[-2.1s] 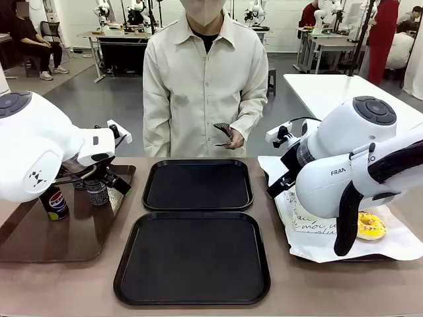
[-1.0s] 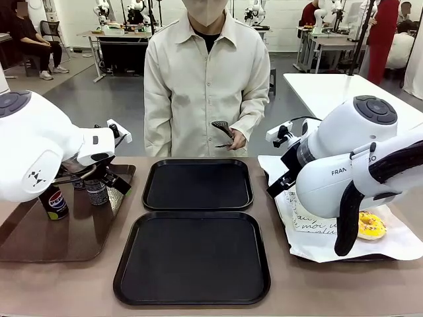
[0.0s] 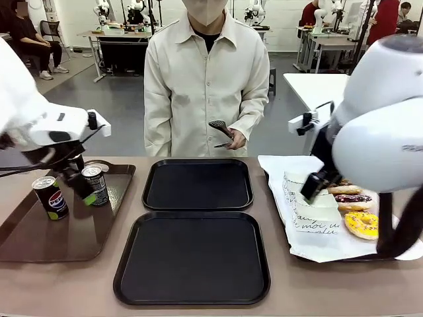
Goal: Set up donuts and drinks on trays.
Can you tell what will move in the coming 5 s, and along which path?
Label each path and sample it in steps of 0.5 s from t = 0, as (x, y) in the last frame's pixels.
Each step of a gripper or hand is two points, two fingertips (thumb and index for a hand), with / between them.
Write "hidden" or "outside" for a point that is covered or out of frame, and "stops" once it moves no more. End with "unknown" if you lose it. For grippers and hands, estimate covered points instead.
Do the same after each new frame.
red glazed donut: hidden (337, 177) (337, 177) (337, 177) (337, 177) (337, 177) (337, 177) (336, 177) (335, 171) (328, 143) (315, 125)
white paper box with script: (305, 184) (305, 184) (305, 184) (305, 184) (305, 184) (305, 184) (305, 184) (305, 184) (305, 184) (305, 184) (297, 178)
metal serving tongs: (223, 133) (223, 134) (222, 134) (222, 134) (231, 133) (239, 132) (264, 136) (313, 148) (347, 155) (324, 143) (308, 132)
hand on the left: outside outside outside outside outside outside outside outside outside (243, 137)/(245, 143) (278, 160)/(284, 168)
hand on the right: (230, 131)/(227, 147) (229, 131)/(226, 148) (229, 131)/(225, 148) (228, 131)/(224, 149) (238, 131)/(234, 147) (247, 131)/(244, 146) (271, 134)/(270, 147) (315, 142)/(322, 152) (345, 146)/(356, 154) (320, 139)/(324, 147) (303, 130)/(303, 141)
robot's left gripper: (91, 202)/(73, 182) (69, 210)/(53, 188) (71, 189)/(57, 181) (17, 145)/(21, 164) outside outside outside outside outside (22, 137)/outside (49, 168)/(16, 169)
robot's right gripper: (337, 185)/(310, 203) (364, 193)/(335, 214) (375, 189)/(356, 186) outside outside outside stops

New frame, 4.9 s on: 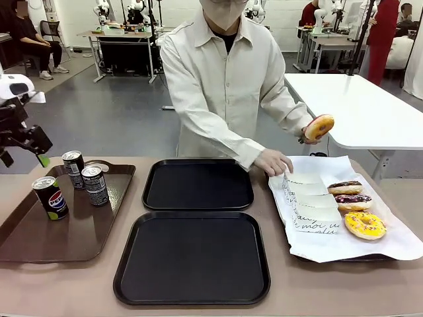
red glazed donut: (319, 127) (300, 116) (220, 128) (217, 167) (215, 206) (234, 264) (228, 264) stops
white paper box with script: (305, 184) (265, 153) (204, 155) (211, 188) (217, 221) (233, 269) (230, 271) stops
black Pepsi can: (50, 198) (50, 198) (50, 198) (50, 198) (50, 198) (50, 198) (50, 199) (41, 189) (31, 179) (23, 174) (45, 181)
metal serving tongs: (310, 133) (301, 125) (251, 131) (253, 127) (255, 123) (256, 121) (255, 121) (247, 122) (245, 125) (279, 135) (350, 156)
hand on the left: (286, 164)/(292, 172) (249, 143)/(250, 152) (195, 140)/(194, 151) (197, 169)/(197, 182) (198, 197)/(199, 212) (215, 251)/(215, 272) (196, 173)/(197, 183) outside outside outside outside
hand on the right: (304, 131)/(305, 142) (301, 129)/(297, 137) (258, 127)/(256, 137) (257, 128)/(253, 138) (255, 128)/(251, 138) (251, 120)/(249, 131) (251, 122)/(247, 135) (245, 127)/(241, 139) (246, 130)/(243, 142) (278, 133)/(283, 144) (337, 150)/(353, 151)
robot's left gripper: (46, 166)/(13, 166) (50, 169)/(17, 170) (50, 170)/(17, 172) (60, 177)/(29, 177) (64, 185)/(30, 186) (64, 193)/(31, 195) (54, 200)/(46, 201) (52, 197)/(46, 198) (42, 176)/(17, 177) (34, 172)/(8, 172) (53, 178)/(28, 177)

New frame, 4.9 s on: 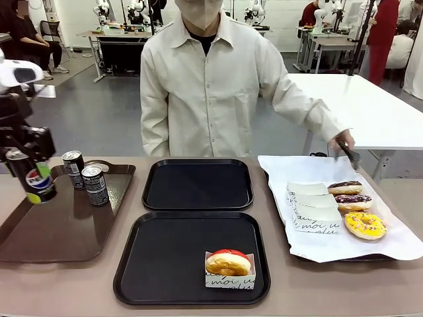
chocolate glazed donut: (345, 189) (345, 189) (334, 170) (323, 151) (313, 132) (296, 126) (279, 121) (246, 120) (196, 135) (198, 147) (214, 170)
white paper box with script: (308, 195) (308, 195) (308, 195) (308, 195) (308, 195) (266, 178) (224, 161) (196, 151) (195, 149) (200, 154) (215, 176)
black Pepsi can: (31, 176) (98, 201) (123, 211) (147, 221) (172, 231) stops
metal serving tongs: (348, 153) (357, 166) (339, 157) (322, 148) (304, 139) (293, 134) (282, 130) (262, 127) (233, 127) (245, 118) (259, 121)
hand on the left: outside outside outside outside (239, 134)/(243, 140) (218, 137)/(219, 144) (196, 140)/(196, 149) (181, 141)/(180, 151) (182, 138)/(181, 148) (186, 141)/(186, 153) (200, 165)/(199, 177)
hand on the right: (334, 147)/(350, 148) (348, 160)/(365, 165) (332, 152)/(343, 159) (315, 144)/(321, 152) (299, 137)/(299, 146) (291, 134)/(290, 144) (283, 132)/(281, 142) (267, 129)/(263, 139) (243, 124)/(238, 134) (251, 126)/(247, 135) (260, 129)/(255, 136)
robot's left gripper: (41, 175)/(16, 175) (112, 203)/(89, 198) (166, 225)/(146, 217) (180, 230)/(162, 221) (185, 237)/(161, 224) (187, 231)/(160, 215) (173, 222)/(142, 204) (173, 217)/(140, 200) (171, 216)/(139, 199) (106, 162)/(69, 160) (101, 151)/(64, 154)

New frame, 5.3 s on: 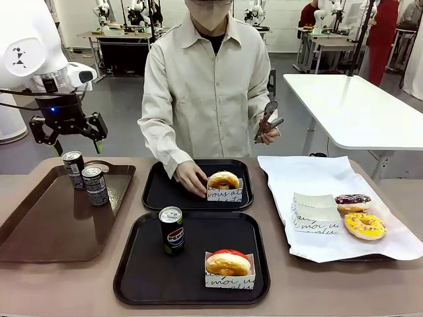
dark glazed donut with sprinkles: (354, 203) (354, 203) (354, 203) (354, 203) (354, 203) (353, 203) (353, 204) (352, 205) (349, 191) (328, 148) (316, 136)
black Pepsi can: (95, 186) (95, 186) (95, 186) (95, 186) (95, 186) (96, 186) (96, 186) (89, 177) (76, 159) (77, 160) (91, 160)
metal serving tongs: (267, 122) (257, 124) (246, 125) (251, 126) (304, 141) (346, 161) (361, 179) (362, 181) (352, 170) (318, 144) (305, 138)
hand on the left: (208, 179)/(206, 192) (192, 142)/(189, 149) outside outside outside outside outside outside outside (222, 129)/(221, 135) (280, 177)/(283, 185)
hand on the right: (264, 131)/(260, 137) (254, 134)/(249, 140) (245, 134)/(239, 141) (249, 134)/(245, 142) (298, 141)/(305, 149) (336, 154)/(351, 160) (349, 168)/(367, 174) (351, 171)/(371, 176) (344, 165)/(359, 169) (314, 142)/(318, 150) (301, 135)/(305, 146)
robot's left gripper: (99, 152)/(63, 154) (110, 162)/(77, 165) (109, 170)/(77, 172) (113, 180)/(81, 182) (112, 183)/(81, 185) (100, 190)/(94, 190) (102, 187)/(95, 188) (100, 177)/(78, 178) (89, 158)/(65, 158) (90, 160)/(66, 161) (100, 161)/(77, 162)

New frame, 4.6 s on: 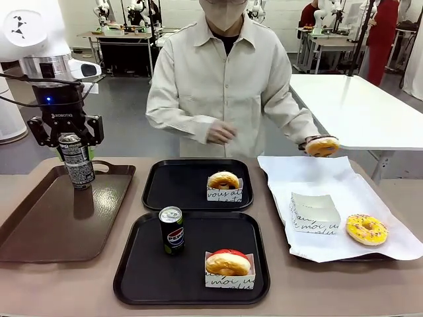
dark glazed donut with sprinkles: (322, 146) (315, 134) (303, 121) (258, 115) (221, 124) (205, 147) (217, 191) (228, 223) stops
white paper box with script: (312, 207) (312, 207) (282, 155) (208, 147) (198, 143) (206, 157) (220, 201) (229, 230) stops
black Pepsi can: (77, 160) (95, 160) (141, 155) (116, 166) (105, 169) (102, 170) (105, 169) (108, 169) (110, 170) (127, 163) (138, 158)
metal serving tongs: (311, 143) (304, 136) (297, 129) (267, 122) (244, 122) (241, 120) (261, 116) (266, 118) (245, 118) (240, 117) (245, 117)
hand on the left: (235, 130)/(235, 136) (291, 188)/(295, 197) (264, 145)/(266, 159) (195, 135)/(196, 148) (185, 132)/(187, 142) (191, 146)/(193, 157) (202, 188)/(203, 201) (210, 203)/(206, 216) (176, 149)/(175, 156) outside outside
hand on the right: (307, 140)/(310, 150) (299, 134)/(303, 145) (294, 132)/(295, 139) (273, 121)/(271, 133) (252, 118)/(249, 128) (250, 118)/(246, 128) (268, 120)/(264, 130) (270, 120)/(266, 131) (251, 124)/(247, 133) (247, 125)/(242, 134) (251, 124)/(245, 134)
robot's left gripper: (90, 160)/(66, 161) (109, 161)/(86, 160) (154, 156)/(134, 154) (134, 168)/(115, 163) (112, 177)/(91, 171) (113, 174)/(93, 168) (117, 172)/(97, 167) (120, 172)/(100, 167) (122, 173)/(102, 168) (147, 160)/(128, 156) (151, 160)/(132, 157)

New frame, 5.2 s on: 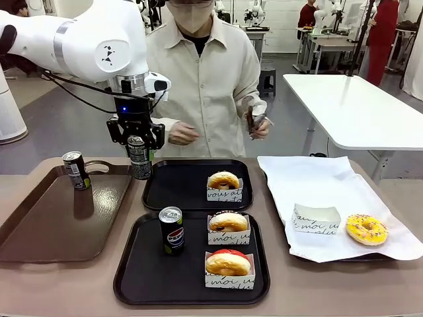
yellow donut with sprinkles: (367, 229) (367, 229) (367, 229) (367, 229) (367, 231) (360, 221) (312, 194) (256, 162) (199, 131) (212, 150) (222, 166)
white paper box with script: (317, 219) (317, 219) (294, 177) (216, 137) (189, 124) (187, 125) (191, 129) (196, 133) (202, 137) (214, 156) (223, 170)
black Pepsi can: (139, 158) (86, 169) (78, 171) (79, 171) (80, 172) (92, 167) (105, 166) (117, 166) (130, 165) (103, 175) (81, 182)
metal serving tongs: (252, 118) (283, 119) (304, 137) (335, 168) (356, 196) (356, 196) (322, 166) (282, 130) (241, 94) (254, 97) (260, 100)
hand on the left: (194, 128)/(199, 136) (282, 193)/(289, 205) (277, 171)/(281, 184) (201, 131)/(205, 142) (175, 118)/(178, 128) (174, 118)/(177, 129) (178, 122)/(182, 132) (182, 126)/(188, 135) (186, 129)/(194, 139) (188, 138)/(190, 145) (172, 135)/(169, 141)
hand on the right: (257, 124)/(252, 134) (277, 120)/(278, 132) (294, 127)/(301, 141) (322, 152)/(336, 159) (337, 174)/(353, 183) (337, 176)/(351, 184) (309, 155)/(320, 163) (275, 129)/(281, 138) (241, 104)/(243, 113) (249, 105)/(251, 114) (250, 108)/(252, 118)
robot's left gripper: (151, 161)/(132, 157) (99, 173)/(79, 166) (90, 175)/(69, 169) (91, 176)/(71, 170) (92, 176)/(71, 170) (104, 171)/(84, 166) (123, 168)/(103, 163) (136, 168)/(117, 164) (141, 168)/(123, 165) (119, 180)/(101, 175) (92, 187)/(73, 180)

